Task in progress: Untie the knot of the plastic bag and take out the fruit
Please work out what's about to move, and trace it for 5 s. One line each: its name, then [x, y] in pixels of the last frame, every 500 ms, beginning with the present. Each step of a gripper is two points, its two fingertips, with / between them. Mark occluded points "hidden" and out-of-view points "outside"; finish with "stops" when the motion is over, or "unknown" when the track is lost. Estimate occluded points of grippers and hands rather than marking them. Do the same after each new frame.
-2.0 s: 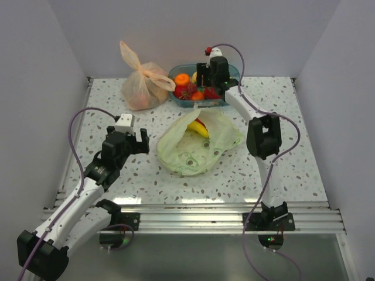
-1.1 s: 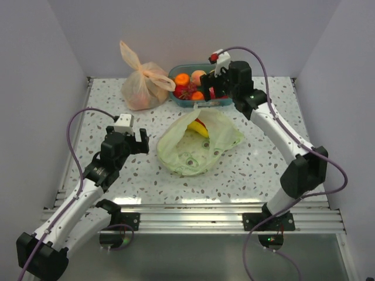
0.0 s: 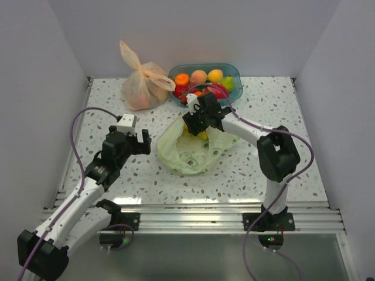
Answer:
light green plastic bag: [195, 143] [191, 149] [188, 152] [187, 151] [182, 150] stops
yellow banana bunch: [196, 130] [192, 142] [189, 149] [188, 150] [184, 148] [181, 131] [194, 91] [210, 64] [217, 70] [219, 75] [219, 75]
watermelon slice: hidden [196, 142] hidden [185, 137] [183, 137] [181, 139] stops
robot's left gripper: [130, 136]/[150, 139] [143, 138]/[162, 143] [162, 141]/[180, 147] [160, 145]/[179, 148] [155, 144]/[155, 144] [146, 136]/[146, 136] [149, 139]/[149, 139] [151, 139]/[151, 139] stops
robot's right gripper: [189, 132]/[196, 125] [183, 141]/[188, 136] [181, 148]/[185, 144] [182, 150]/[187, 146] [186, 151]/[191, 147] [190, 138]/[195, 134] [197, 92]/[204, 90] [216, 70]/[222, 70] [208, 76]/[224, 74] [189, 95]/[206, 86] [171, 146]/[183, 135]

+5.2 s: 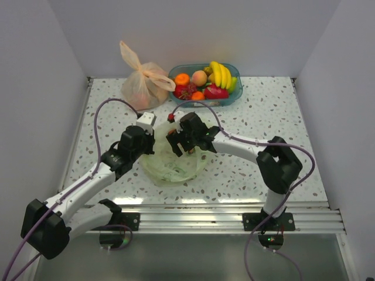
watermelon slice: [181, 140] [183, 138] [183, 136] [182, 137] [183, 139] [188, 121] [192, 88] [188, 74] [184, 81] stops
robot's left gripper: [154, 140]/[154, 140] [156, 141]/[156, 141] [158, 143]/[158, 143] [158, 143]/[158, 143] [154, 141]/[154, 141] [153, 141]/[153, 141] [154, 141]/[154, 141] [154, 141]/[154, 141] [154, 141]/[154, 141] [148, 141]/[157, 143] [152, 146]/[172, 146]
robot's right gripper: [174, 150]/[186, 140] [178, 141]/[192, 129] [179, 138]/[192, 127] [182, 141]/[191, 134] [185, 145]/[193, 137] [196, 108]/[208, 103] [198, 80]/[210, 78] [189, 81]/[200, 79] [185, 83]/[202, 80] [190, 87]/[209, 82] [185, 136]/[201, 132]

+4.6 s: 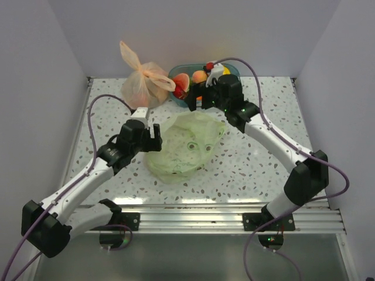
light green plastic bag: [184, 146] [179, 148] [177, 150] [179, 151] [181, 151] [183, 153] [183, 154] [180, 153] [182, 151] [192, 158] [196, 161]
pink peach with green leaf: hidden hidden hidden [177, 156] [174, 155] [169, 159] [166, 161] [170, 156] [195, 117] [202, 87] [203, 86]
robot's left gripper: [143, 139]/[162, 140] [150, 151]/[171, 149] [147, 158]/[152, 157] [173, 149]/[173, 149] [168, 156]/[168, 156] [161, 162]/[161, 162] [158, 166]/[158, 166] [155, 163]/[155, 163] [155, 161]/[155, 161] [163, 160]/[163, 160] [166, 161]/[166, 161]
robot's right gripper: [185, 100]/[203, 93] [185, 142]/[202, 138] [184, 159]/[199, 157] [184, 160]/[198, 158] [185, 160]/[200, 156] [170, 156]/[184, 149] [158, 162]/[171, 154] [164, 161]/[174, 154] [184, 121]/[198, 114] [198, 78]/[213, 74] [196, 93]/[211, 88]

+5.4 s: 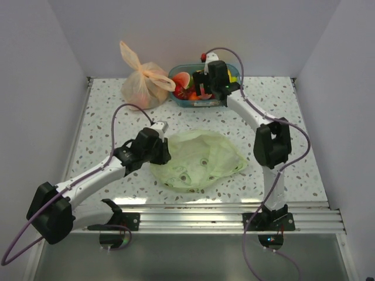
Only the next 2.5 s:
robot's left gripper: [167, 156]/[170, 157] [155, 144]/[174, 146] [119, 137]/[141, 134] [102, 151]/[124, 145] [98, 151]/[120, 144] [97, 152]/[119, 144]
robot's right gripper: [198, 88]/[216, 83] [232, 86]/[256, 83] [264, 126]/[290, 127] [270, 141]/[295, 144] [266, 141]/[292, 143] [266, 141]/[291, 143]

